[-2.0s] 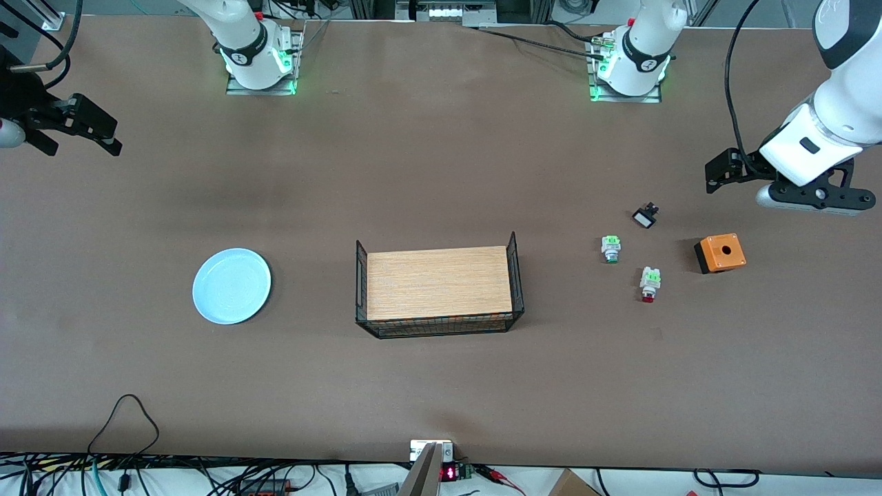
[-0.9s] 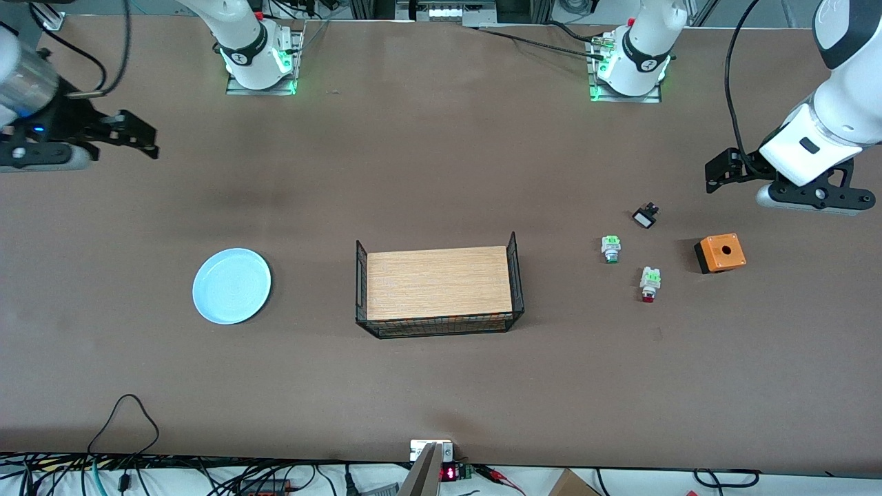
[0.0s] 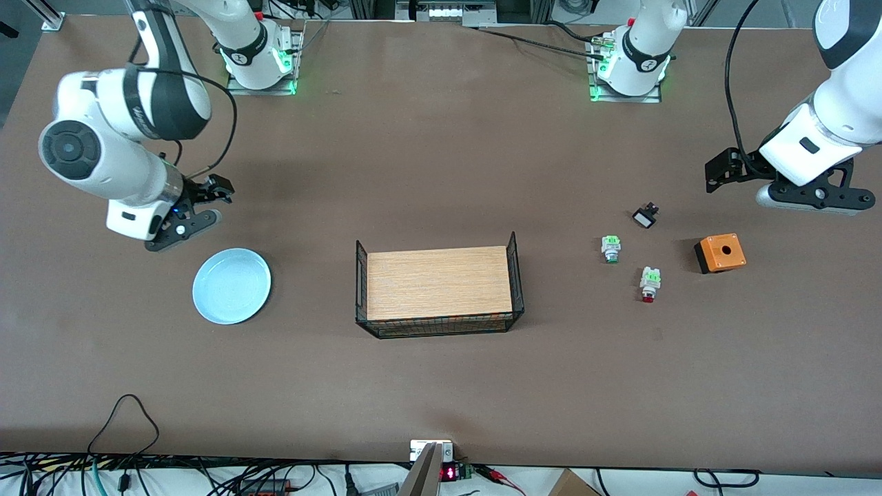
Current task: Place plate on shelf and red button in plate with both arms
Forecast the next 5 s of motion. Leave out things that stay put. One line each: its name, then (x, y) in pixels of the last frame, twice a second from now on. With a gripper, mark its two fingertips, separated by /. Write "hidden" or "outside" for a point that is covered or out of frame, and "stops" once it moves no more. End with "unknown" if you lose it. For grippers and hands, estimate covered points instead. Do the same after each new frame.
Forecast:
light blue plate: (232, 285) (232, 285) (232, 285) (232, 287) (234, 293) (249, 292) (288, 274) (354, 255) (404, 255) (424, 257) (425, 257)
robot's left gripper: (709, 188)/(763, 193) (709, 188)/(764, 193) (709, 188)/(763, 193) (709, 187)/(763, 192) (710, 186)/(764, 192) (709, 185)/(764, 191) (709, 184)/(763, 189) (709, 184)/(764, 189) (709, 184)/(764, 189) (708, 183)/(763, 189) (683, 215)/(729, 218)
robot's right gripper: (185, 219)/(225, 200) (214, 242)/(247, 219) (230, 265)/(258, 241) (245, 265)/(255, 255) (253, 264)/(253, 264) (268, 262)/(269, 261) (298, 231)/(299, 230) (380, 195)/(381, 194) (419, 210)/(419, 209) (425, 220)/(425, 216) (424, 227)/(425, 200)

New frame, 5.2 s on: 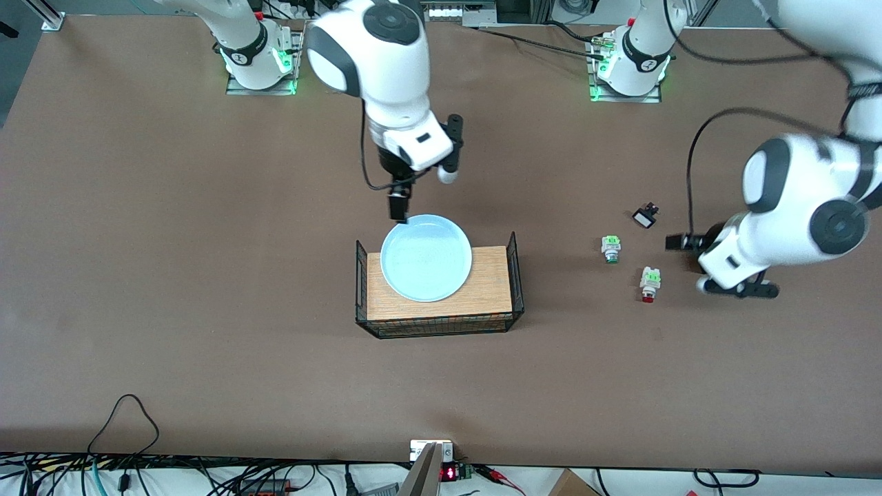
red push button: (650, 284) (650, 284) (650, 284) (650, 284) hidden hidden (451, 240) hidden (437, 266) stops
robot's left gripper: (670, 247)/(712, 250) (641, 280)/(678, 284) (631, 279)/(664, 284) (639, 280)/(654, 283) (646, 269)/(664, 274) (549, 232)/(569, 238) (451, 221)/(471, 224) (434, 248)/(453, 251) (427, 255)/(446, 258) (418, 248)/(461, 255) (507, 208)/(558, 208)
robot's right gripper: (401, 222)/(408, 185) (277, 223)/(309, 184) (160, 201)/(218, 182) (87, 170)/(145, 167) (83, 152)/(139, 155) (81, 151)/(136, 155) (72, 151)/(128, 154) stops

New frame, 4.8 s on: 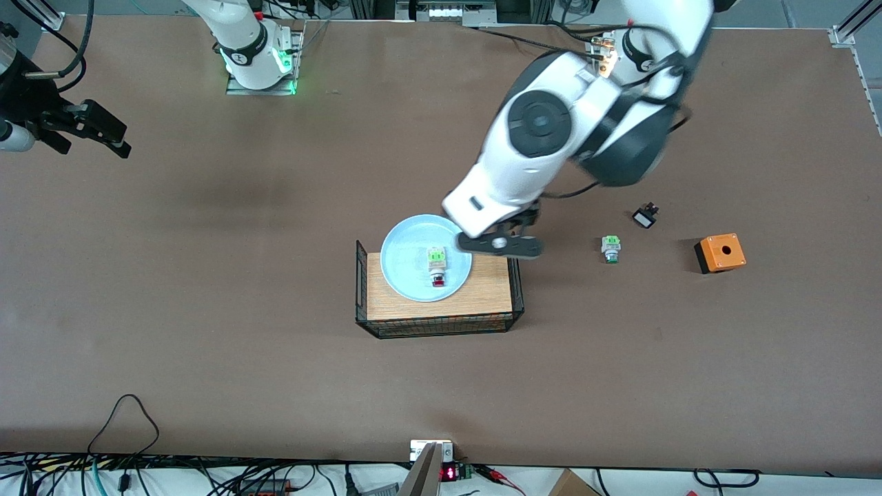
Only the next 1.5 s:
robot's left gripper: (458, 220)/(505, 225) (589, 202)/(642, 197) (677, 203)/(732, 209) (721, 184)/(777, 186)

